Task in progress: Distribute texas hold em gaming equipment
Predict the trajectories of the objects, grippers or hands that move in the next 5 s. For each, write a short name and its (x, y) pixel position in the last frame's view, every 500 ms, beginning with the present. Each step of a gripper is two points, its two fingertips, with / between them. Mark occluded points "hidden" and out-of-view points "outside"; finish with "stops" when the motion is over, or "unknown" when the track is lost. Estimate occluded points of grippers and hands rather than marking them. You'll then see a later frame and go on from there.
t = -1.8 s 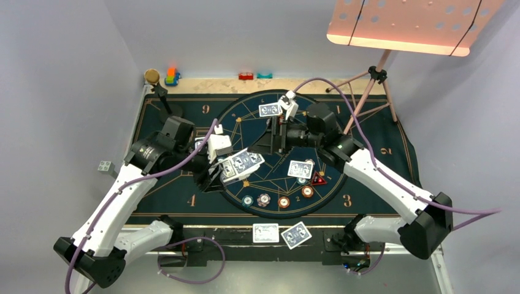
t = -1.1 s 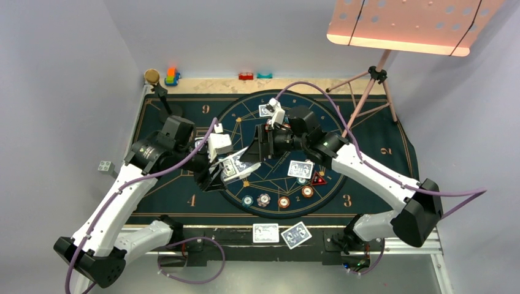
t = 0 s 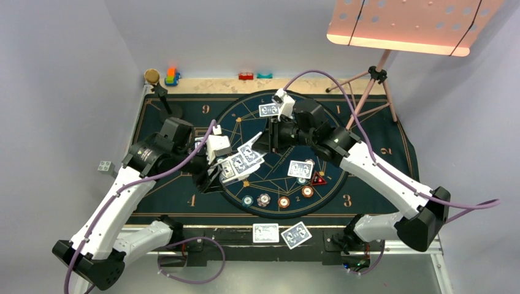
blue-backed playing card: (253, 149) (259, 143) (275, 144) (294, 146) (298, 155) (298, 164) (298, 174) stops
right gripper: (251, 147)/(253, 149) (256, 141)/(259, 143) (272, 142)/(275, 144) (291, 145)/(294, 147) (295, 142)/(299, 146) (293, 138)/(300, 144) (292, 133)/(301, 141) (268, 145)/(276, 149) (243, 157)/(249, 158) (244, 157)/(247, 158) (249, 153)/(251, 154)

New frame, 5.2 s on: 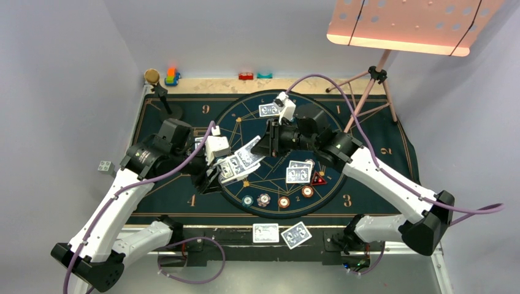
red hearts playing card: (250, 152) (256, 143) (269, 127) (272, 130) hidden (278, 146) (276, 146) (276, 146) (276, 146) (273, 147) (266, 149)
right gripper: (250, 150)/(253, 152) (254, 142)/(257, 143) (268, 124)/(270, 126) (272, 131)/(275, 132) (269, 139)/(273, 139) (262, 145)/(265, 143) (254, 145)/(261, 141) (251, 141)/(262, 141) (275, 142)/(289, 148) (270, 140)/(289, 146) (261, 137)/(278, 144)

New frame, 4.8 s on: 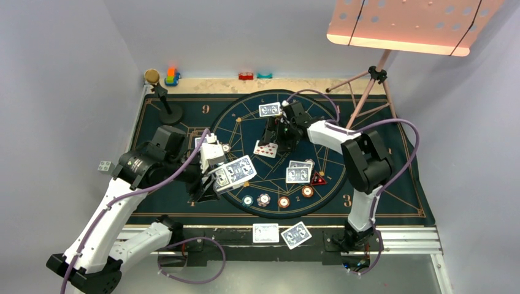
black-suit playing card: (240, 170) (240, 170) (242, 167) (242, 167) (243, 166) (245, 163) (246, 160) (248, 155) (247, 157) (247, 159) (248, 161)
right gripper: (260, 145)/(280, 152) (262, 121)/(272, 126) (262, 131)/(270, 135) (243, 153)/(250, 154) (238, 161)/(244, 161) (241, 160)/(245, 161) (245, 159)/(247, 160) (249, 153)/(251, 154) (248, 154)/(251, 155) (248, 157)/(250, 158) (248, 160)/(250, 161)

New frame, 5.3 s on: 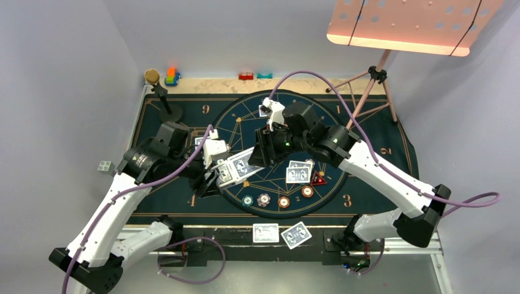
black-suit playing card: (248, 162) (247, 163) (248, 163) (253, 163) (257, 163) (259, 163) (259, 164) (260, 164) (259, 164) (261, 163) (266, 161)
right gripper: (248, 162)/(250, 163) (248, 165)/(250, 165) (250, 166)/(253, 167) (256, 166)/(258, 167) (261, 164)/(263, 165) (264, 162)/(267, 163) (264, 160)/(270, 162) (263, 158)/(272, 161) (253, 161)/(262, 163) (259, 160)/(262, 162) (265, 155)/(268, 157)

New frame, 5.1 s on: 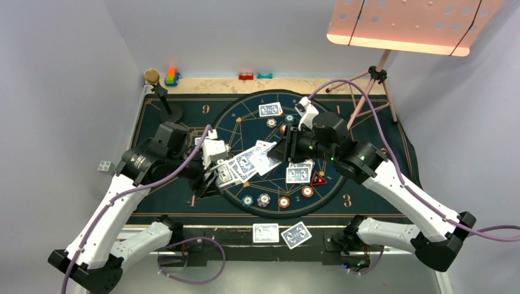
deck of cards in box: (227, 173) (228, 173) (231, 172) (232, 168) (232, 166) (232, 165) (231, 164) (231, 164) (230, 163) (228, 162) (225, 162)
black-suit playing card: (266, 161) (266, 163) (263, 165) (261, 160) (257, 156) (256, 157) (258, 156) (256, 158) (256, 158) (259, 145) (288, 125)
right gripper: (266, 154)/(269, 156) (270, 151)/(273, 154) (265, 153)/(271, 156) (262, 152)/(270, 157) (259, 154)/(264, 157) (259, 156)/(262, 158) (262, 154)/(264, 156) (259, 155)/(262, 157) (260, 156)/(262, 158) (264, 146)/(266, 147) (290, 126)/(293, 128)

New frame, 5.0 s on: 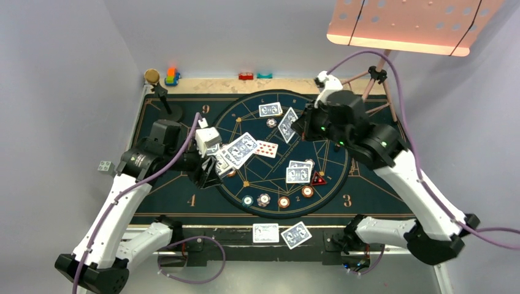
deck of cards in box: (225, 162) (222, 167) (221, 174) (220, 178) (220, 179) (220, 179) (220, 179) (221, 177) (223, 174) stops
black-suit playing card: (288, 125) hidden hidden hidden hidden hidden (272, 142) (272, 142) (272, 142) hidden hidden
left gripper: (223, 179)/(214, 158) (219, 183)/(210, 162) (218, 191)/(209, 169) (217, 196)/(208, 174) (217, 197)/(208, 175) (217, 197)/(208, 175) (217, 196)/(208, 174) (218, 194)/(209, 172) (220, 191)/(211, 169) stops
right gripper: (291, 126)/(293, 128) (284, 132)/(288, 133) (269, 140)/(272, 140) (253, 148)/(257, 146) (244, 151)/(249, 147) (242, 145)/(252, 141) (249, 134)/(261, 133) (261, 127)/(271, 132) (253, 143)/(260, 146) (243, 154)/(249, 156) (237, 160)/(243, 162)

